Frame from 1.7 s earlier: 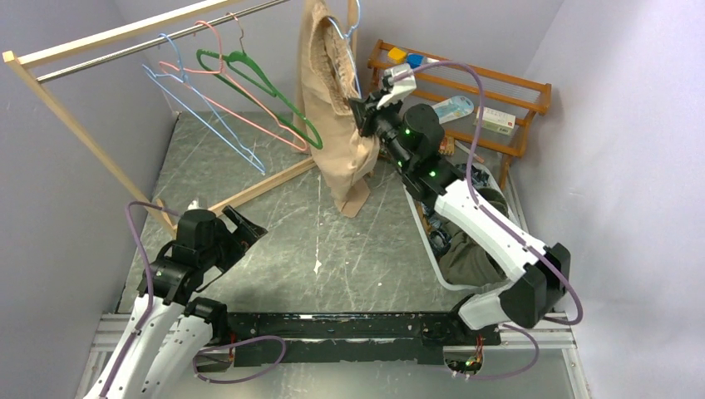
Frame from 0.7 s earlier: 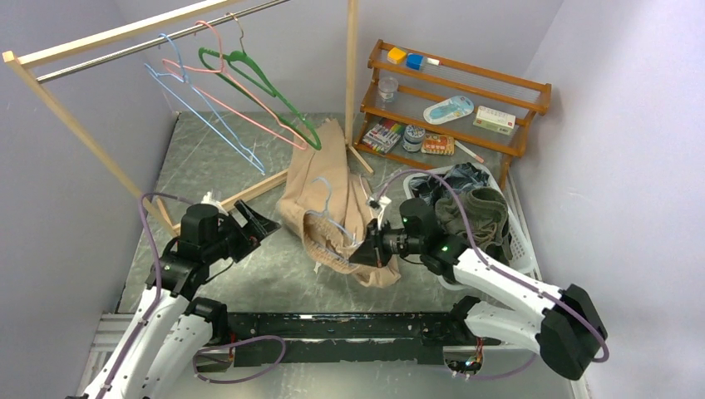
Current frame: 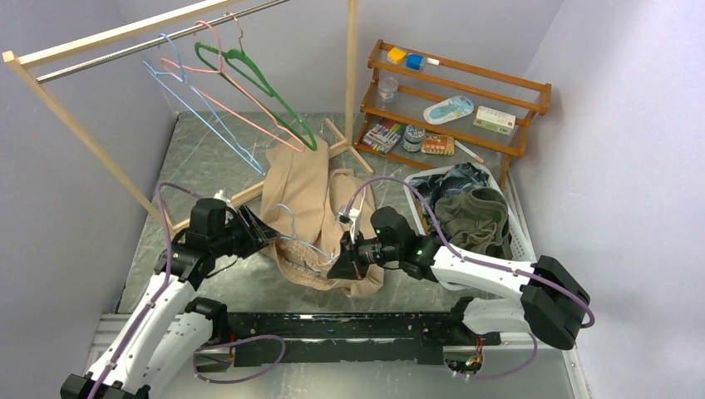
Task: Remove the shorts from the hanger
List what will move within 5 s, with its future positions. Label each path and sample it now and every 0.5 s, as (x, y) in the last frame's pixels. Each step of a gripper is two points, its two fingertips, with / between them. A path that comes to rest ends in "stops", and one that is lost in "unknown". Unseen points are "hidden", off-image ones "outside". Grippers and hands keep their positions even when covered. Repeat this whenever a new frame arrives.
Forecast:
light blue wire hanger: (301, 244) (301, 231) (303, 232) (306, 237) (309, 242) (312, 239) (314, 236) (328, 218) stops
robot's left gripper: (268, 242)/(279, 234) (262, 245)/(279, 234) (264, 248)/(279, 237) (252, 234)/(253, 233) (244, 232)/(245, 232) (245, 233)/(245, 232) (247, 234)/(247, 233) (264, 248)/(273, 241) (285, 238)/(297, 232) (328, 238)/(342, 234) (342, 230)/(351, 226)
robot's right gripper: (328, 274)/(328, 274) (328, 263)/(328, 263) (317, 260)/(317, 260) (331, 267)/(331, 267) (351, 275)/(351, 275) (355, 273)/(356, 273) (358, 271)/(358, 270) (355, 250)/(355, 250) (347, 245)/(347, 245) (344, 250)/(344, 250) (342, 254)/(343, 254)

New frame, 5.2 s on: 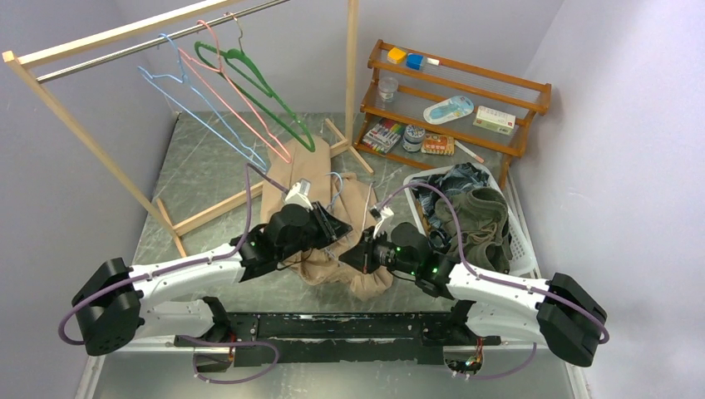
light blue wire hanger: (329, 215) (326, 222) (321, 230) (315, 236) (315, 236) (318, 233) (325, 224) (333, 212) (337, 196) (342, 175) (356, 140)
robot's left gripper: (348, 228)/(351, 227) (344, 234)/(345, 233) (339, 235)/(340, 235) (322, 233)/(323, 232) (324, 234)/(325, 234) (334, 230)/(335, 230) (335, 228)/(337, 227) (328, 235)/(340, 228) (302, 247)/(318, 238) (279, 254)/(297, 238) (268, 255)/(285, 237)
robot's right gripper: (341, 256)/(341, 256) (337, 260)/(348, 254) (351, 272)/(355, 270) (362, 277)/(363, 277) (363, 279)/(372, 276) (353, 282)/(363, 271) (358, 267)/(358, 267) (359, 260)/(359, 260) (361, 236)/(361, 236) (368, 213)/(368, 213) (376, 180)/(376, 180)

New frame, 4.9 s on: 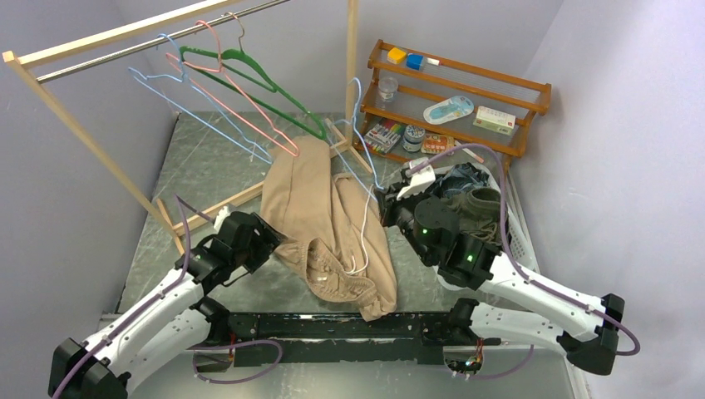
light blue wire hanger: (357, 147) (349, 86) (325, 55) (314, 50) (310, 52) (303, 59) (303, 58) (309, 64) (312, 66) stops
robot's left gripper: (268, 255)/(285, 237) (265, 255)/(284, 236) (262, 257)/(282, 237) (262, 257)/(282, 236) (261, 258)/(282, 236) (261, 258)/(282, 237) (258, 258)/(279, 237) (238, 251)/(262, 229) (233, 252)/(257, 230) stops
robot's right gripper: (377, 188)/(377, 188) (367, 132)/(367, 132) (349, 101)/(349, 101) (339, 106)/(339, 106) (335, 109)/(335, 109) (331, 114)/(331, 114) (326, 115)/(343, 109) (358, 159)/(386, 154) (334, 281)/(351, 261) (329, 283)/(336, 276) (312, 313)/(328, 289)

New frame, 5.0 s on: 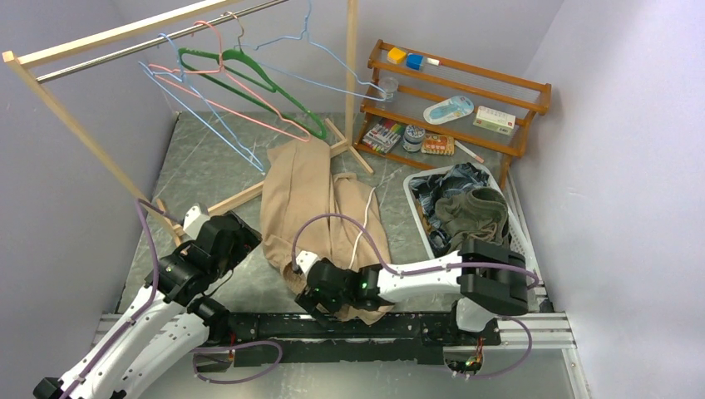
tan shorts: (324, 228) (323, 228) (326, 223) (325, 217) (330, 228) (338, 234) (338, 234) (335, 234) (350, 225) (386, 198) (443, 187)
robot's right gripper: (312, 313)/(328, 288) (321, 294)/(325, 290) (330, 265)/(331, 265) (354, 231)/(354, 231) (355, 210)/(355, 210) (343, 224)/(360, 224) (343, 228)/(373, 227) (333, 240)/(355, 237) (367, 233)/(368, 233) (397, 187)/(399, 188) (451, 170)/(453, 171)

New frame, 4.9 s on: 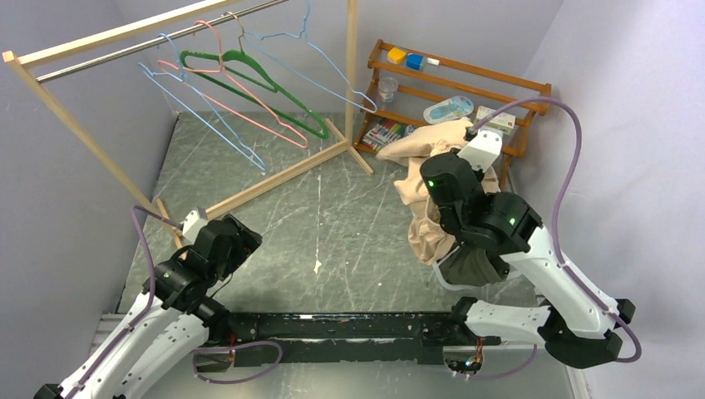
tan shorts: (438, 185) (480, 203) (472, 213) (466, 215) (465, 215) (464, 216) (466, 215) (467, 215) (466, 215) (465, 219) (465, 224)
robot's right gripper: (447, 169)/(449, 170) (496, 182)/(499, 183) (489, 198)/(492, 199) (470, 219)/(472, 221) (475, 180)/(499, 196) (460, 168)/(485, 181) (463, 191)/(494, 209) (473, 171)/(505, 189) (440, 172)/(467, 182) (454, 189)/(454, 189) (454, 208)/(454, 208)

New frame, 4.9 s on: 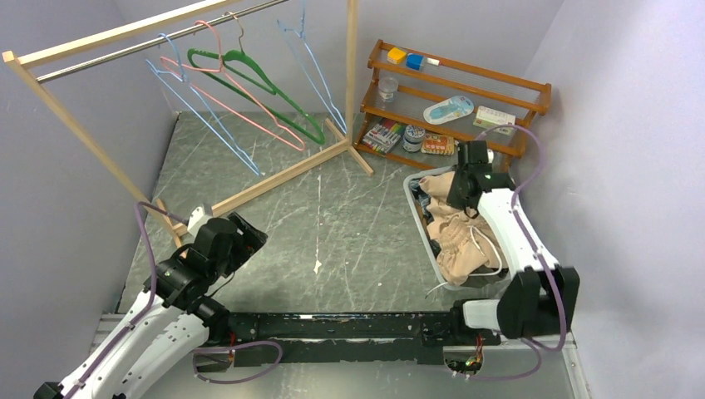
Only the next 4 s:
robot's left gripper: (241, 255)/(264, 234) (237, 250)/(262, 230) (198, 226)/(227, 203) (173, 199)/(212, 183) (160, 188)/(202, 171) (145, 184)/(184, 165) (131, 174)/(169, 152) (130, 178)/(167, 154) (132, 183)/(167, 158)
robot's right gripper: (456, 206)/(456, 206) (442, 199)/(461, 205) (440, 147)/(470, 156) (428, 151)/(456, 156) (424, 154)/(453, 158) (421, 159)/(449, 163) (422, 158)/(450, 162) (444, 121)/(480, 125) (440, 127)/(476, 126)

